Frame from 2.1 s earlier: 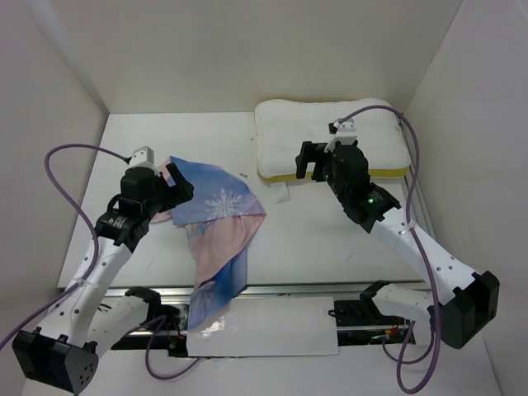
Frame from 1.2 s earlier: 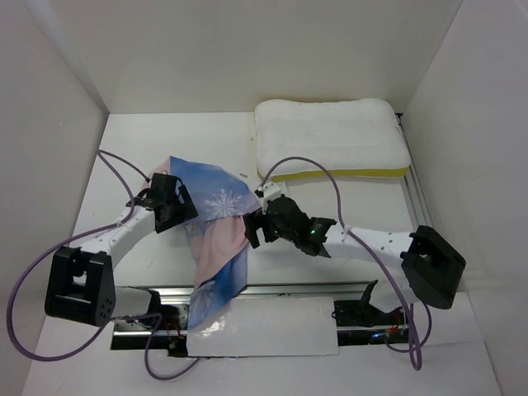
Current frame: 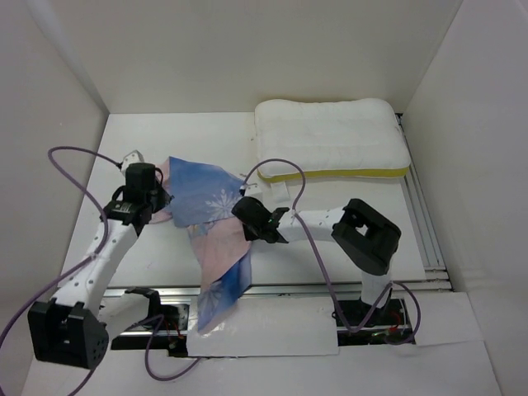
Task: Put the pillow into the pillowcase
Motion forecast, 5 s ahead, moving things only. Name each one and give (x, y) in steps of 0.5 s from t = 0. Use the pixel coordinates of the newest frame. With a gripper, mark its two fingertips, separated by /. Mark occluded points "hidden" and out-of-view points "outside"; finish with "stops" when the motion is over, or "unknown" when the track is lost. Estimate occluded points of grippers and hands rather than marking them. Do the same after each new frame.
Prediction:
pink and blue pillowcase: (214, 229) (233, 221) (233, 221) (233, 221) (234, 221) (241, 218) (255, 211) (226, 147) (213, 168) (206, 191) (200, 214)
robot's left gripper: (166, 195)/(166, 195) (184, 216)/(189, 214) (198, 220)/(221, 219) (206, 207)/(231, 212) (207, 206)/(228, 211) (211, 199)/(211, 199) (190, 158)/(190, 158) (105, 100)/(105, 100) (95, 72)/(95, 72) (94, 100)/(94, 100) (113, 134)/(138, 124)
robot's right gripper: (250, 230)/(250, 230) (277, 198)/(277, 198) (281, 196)/(281, 196) (285, 195)/(285, 195) (283, 193)/(283, 193) (282, 188)/(282, 188) (288, 166)/(288, 166) (309, 84)/(309, 84) (318, 71)/(318, 71) (215, 113)/(220, 110) (246, 161)/(269, 149)

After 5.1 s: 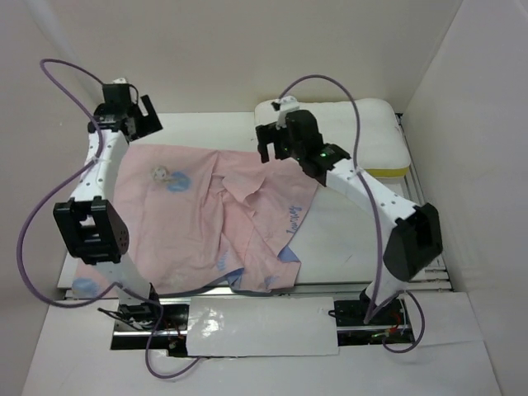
pink and blue pillowcase: (198, 219) (198, 219) (194, 219) (189, 219) (184, 219) (183, 219) (179, 219) (169, 218) stops
white pillow with yellow band: (332, 139) (332, 139) (332, 139) (332, 139) (332, 139) (332, 139) (332, 139) (332, 139) (335, 138) (337, 135) (341, 132)
robot's left gripper: (132, 137)/(157, 128) (177, 216)/(201, 209) (167, 213)/(170, 211) (138, 214)/(147, 207) (128, 215)/(148, 203) (206, 211)/(231, 213) (192, 216)/(192, 216) (159, 217)/(165, 214) (178, 204)/(204, 201) (214, 210)/(240, 217) (247, 215)/(268, 227)
robot's right gripper: (259, 149)/(285, 140) (289, 204)/(316, 201) (287, 215)/(312, 211) (277, 209)/(301, 205) (275, 204)/(300, 199) (281, 209)/(306, 205) (282, 209)/(307, 205) (273, 183)/(298, 178) (256, 135)/(280, 131) (275, 138)/(276, 138) (316, 94)/(317, 94)

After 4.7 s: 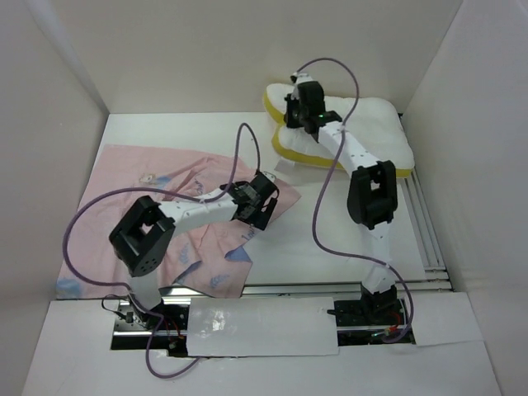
pink and blue pillowcase: (167, 218) (169, 218) (177, 216) (183, 215) (183, 215) (183, 215) (183, 215) (183, 215) (184, 215) (183, 213) (177, 208)
white pillow with yellow band: (340, 132) (342, 132) (342, 140) (343, 153) (347, 164) (352, 173) (353, 186) (340, 203) (329, 191) (320, 179) (315, 168)
robot's left gripper: (235, 212)/(259, 223) (267, 217)/(267, 217) (288, 171)/(288, 171) (267, 166)/(290, 170) (239, 179)/(263, 186) (247, 188)/(248, 189) (237, 184)/(237, 184) (238, 162)/(238, 162) (235, 166)/(235, 166) (242, 174)/(242, 174) (239, 182)/(239, 182)
robot's right gripper: (286, 118)/(287, 118) (318, 98)/(320, 98) (321, 127)/(322, 126) (321, 148)/(322, 148) (323, 165)/(324, 165) (323, 175)/(324, 174) (320, 188)/(321, 188) (292, 222)/(293, 221) (272, 200)/(273, 199) (254, 181)/(255, 180) (251, 168)/(252, 168)

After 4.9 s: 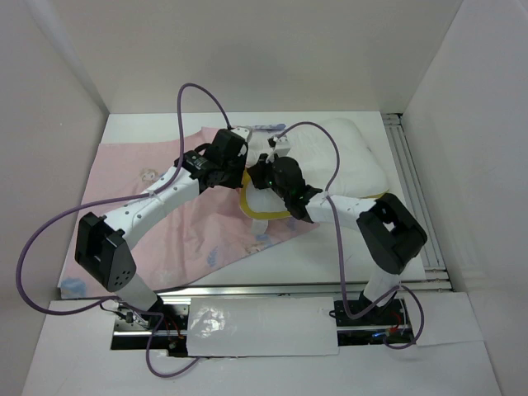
pink and blue pillowcase: (177, 209) (174, 204) (180, 198) (182, 200) (182, 206) (182, 211) (172, 205) (165, 201) stops
white pillow with yellow band: (315, 169) (318, 163) (318, 160) (315, 162) (310, 167) (306, 172) (299, 200) (292, 220) stops
robot's left gripper: (239, 182)/(239, 182) (237, 189)/(237, 189) (252, 191)/(252, 191) (227, 160)/(253, 162) (219, 160)/(244, 165) (242, 171)/(244, 171) (241, 168)/(241, 168) (237, 162)/(237, 162) (242, 156)/(242, 156) (231, 143)/(254, 150) (248, 151)/(248, 151)
robot's right gripper: (250, 168)/(251, 168) (256, 154)/(257, 154) (252, 140)/(253, 141) (250, 168)/(260, 173) (282, 154)/(306, 157) (291, 144)/(313, 140) (296, 173)/(313, 173) (280, 201)/(304, 193) (277, 173)/(294, 161) (277, 169)/(277, 169) (275, 170)/(275, 170)

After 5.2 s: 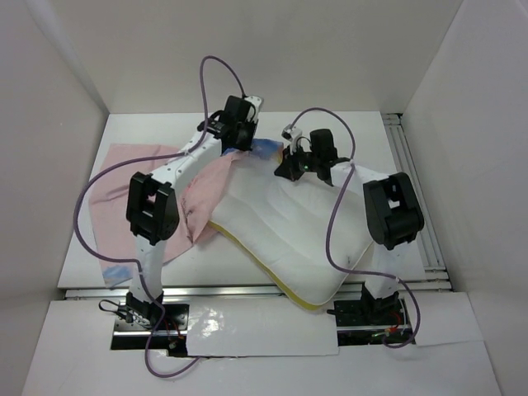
pink and blue pillowcase: (164, 200) (167, 197) (171, 194) (179, 191) (187, 182) (187, 181) (188, 181) (190, 180) stops
white pillow with yellow band: (291, 224) (290, 227) (286, 223) (281, 227) (281, 227) (281, 227) (282, 226) (284, 221) (287, 217) stops
robot's left gripper: (249, 145)/(249, 145) (265, 122)/(265, 122) (275, 113)/(275, 113) (292, 123)/(292, 123) (278, 130)/(301, 136) (228, 170)/(254, 174) (178, 230)/(204, 222) (186, 232)/(210, 225) (192, 219)/(211, 214) (195, 210)/(216, 205) (205, 202)/(205, 202)
robot's right gripper: (275, 173)/(275, 173) (263, 168)/(263, 168) (253, 163)/(253, 163) (249, 165)/(249, 165) (253, 173)/(275, 157) (274, 201)/(298, 190) (235, 250)/(251, 227) (243, 231)/(243, 231) (250, 214)/(250, 214) stops

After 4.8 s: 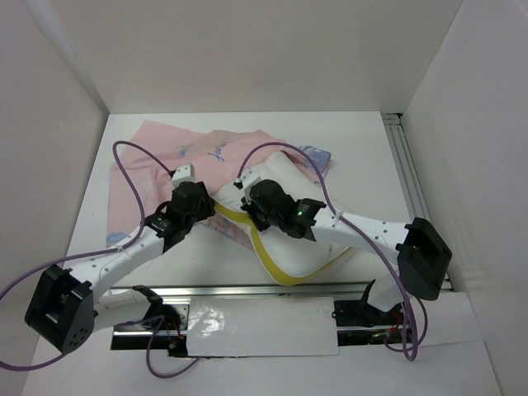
pink and blue pillowcase: (193, 178) (194, 178) (187, 186) (179, 192) (177, 194) (177, 195) (177, 195) (179, 192) (211, 160) (225, 152) (228, 158)
white pillow with yellow band: (288, 216) (287, 215) (281, 211) (276, 208) (276, 209) (276, 209) (276, 209) (275, 208) (276, 205) (271, 210) (275, 219)
robot's left gripper: (200, 205)/(212, 201) (215, 195)/(215, 195) (232, 204)/(232, 204) (237, 233)/(259, 241) (228, 158)/(256, 158) (230, 145)/(254, 148) (240, 142)/(243, 143) (245, 137)/(245, 137) (280, 119)/(280, 119) (293, 143)/(293, 143) (295, 155)/(295, 155)
robot's right gripper: (251, 215)/(251, 215) (248, 212)/(248, 212) (239, 199)/(239, 199) (241, 222)/(259, 208) (278, 166)/(304, 157) (287, 155)/(308, 144) (280, 170)/(296, 156) (278, 171)/(278, 171) (275, 162)/(275, 162) (276, 159)/(276, 159) (286, 164)/(308, 160)

